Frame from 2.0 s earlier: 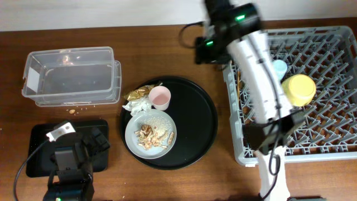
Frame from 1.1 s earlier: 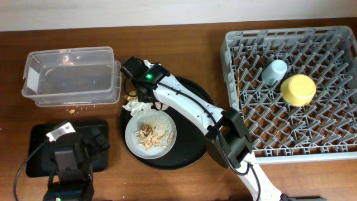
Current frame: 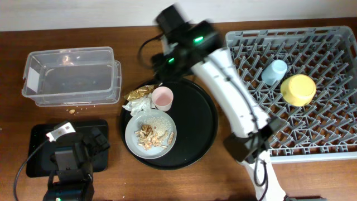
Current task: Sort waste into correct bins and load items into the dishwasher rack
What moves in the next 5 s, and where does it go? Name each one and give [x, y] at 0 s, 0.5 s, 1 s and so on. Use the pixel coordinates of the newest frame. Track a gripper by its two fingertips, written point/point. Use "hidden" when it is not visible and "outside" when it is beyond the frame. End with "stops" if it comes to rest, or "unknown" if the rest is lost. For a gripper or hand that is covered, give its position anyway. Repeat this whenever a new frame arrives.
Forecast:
pink cup: [162, 98] [167, 96] [184, 83] [269, 53] [253, 70] [251, 74] [249, 74] [252, 73] [254, 78] [257, 84] [258, 88]
robot's right gripper: [155, 76]/[176, 72] [153, 99]/[162, 98] [175, 75]/[175, 75] [263, 46]/[263, 46] [257, 63]/[258, 63] [252, 64]/[252, 64] [253, 67]/[253, 69] [255, 67]/[256, 71] [276, 72]/[282, 77] [266, 68]/[274, 71] [186, 84]/[213, 79]

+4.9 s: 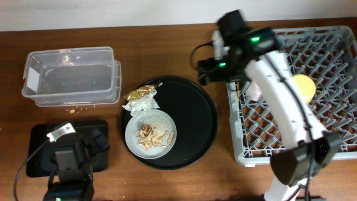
robot's left gripper: [68, 149]/[96, 131] [68, 149]/[96, 131] [68, 149]/[96, 131] [97, 141]/[120, 126] [128, 110]/[143, 104] [128, 99]/[157, 95] [140, 99]/[153, 97] [142, 105]/[153, 103] [147, 107]/[147, 107] [143, 99]/[143, 99] [120, 73]/[120, 73]
robot's right gripper: [198, 80]/[225, 77] [203, 89]/[231, 85] [299, 73]/[333, 85] [308, 74]/[341, 88] stops

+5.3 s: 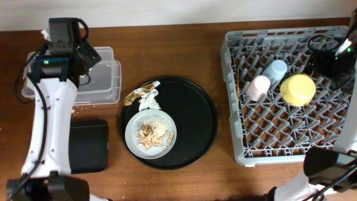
small white napkin: [149, 100] [149, 100] [149, 100] [149, 100] [146, 103] [118, 88] [90, 73] [82, 76] [78, 83] stops
robot's left gripper: [84, 58]/[84, 58] [71, 74]/[86, 60] [135, 82]/[149, 79] [149, 101]/[160, 99] [154, 105]/[154, 105] [149, 88]/[149, 88] [98, 53]/[98, 53] [69, 66]/[92, 49] [138, 80]/[158, 77] [136, 89]/[152, 90] [141, 87]/[153, 89]

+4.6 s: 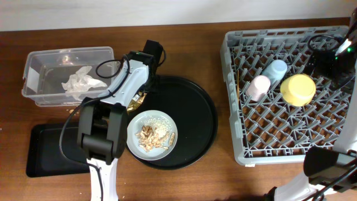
gold foil wrapper: [138, 97] [139, 97] [139, 98] [91, 68] [73, 72] hidden [70, 71] stops
robot's left gripper: [137, 88]/[152, 90] [144, 90]/[151, 91] [146, 85]/[146, 85] [74, 46]/[74, 46] [55, 66]/[72, 44] [70, 100]/[90, 74] [137, 115]/[167, 107] [169, 136]/[192, 137] [167, 139]/[182, 140] [173, 141]/[182, 143] [170, 141]/[175, 142]

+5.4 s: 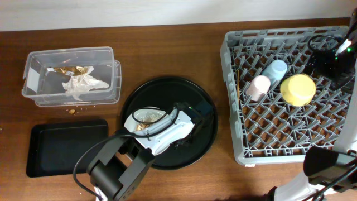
light grey plate: [149, 132] [145, 135] [121, 129] [93, 129] [83, 133] [81, 132] [73, 127] [65, 124] [63, 121] [109, 121] [151, 122]
food scraps: [152, 132] [148, 135] [124, 130] [96, 131] [82, 139] [78, 143] [75, 144] [75, 150] stops
robot's left gripper: [172, 141]/[173, 141] [170, 140]/[170, 140] [157, 130]/[157, 130] [114, 115]/[114, 115] [101, 114]/[101, 114] [85, 109]/[85, 109] [68, 109]/[68, 109] [54, 111]/[54, 111] [53, 111]/[53, 111] [100, 107]/[100, 107] [168, 116]/[168, 116]

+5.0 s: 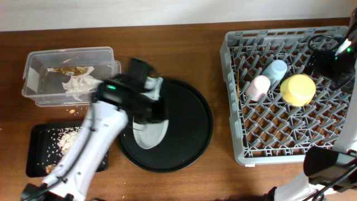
light grey plate: [151, 122] [155, 124] [159, 126] [161, 127] [161, 127] [161, 127] [161, 127] [164, 121] [176, 104] [210, 81] [244, 58]
robot's left gripper: [168, 116]/[168, 116] [184, 123]/[184, 123] [165, 121]/[177, 120] [69, 108]/[99, 88] [65, 109]/[95, 88] stops
robot's right gripper: [308, 74]/[341, 88] [308, 74]/[341, 88] [308, 74]/[341, 88] [283, 63]/[307, 81] [187, 97]/[213, 94] [173, 118]/[198, 114] [178, 126]/[194, 127] [185, 130]/[187, 130] [208, 93]/[208, 93] [283, 57]/[284, 57] [271, 53]/[271, 53]

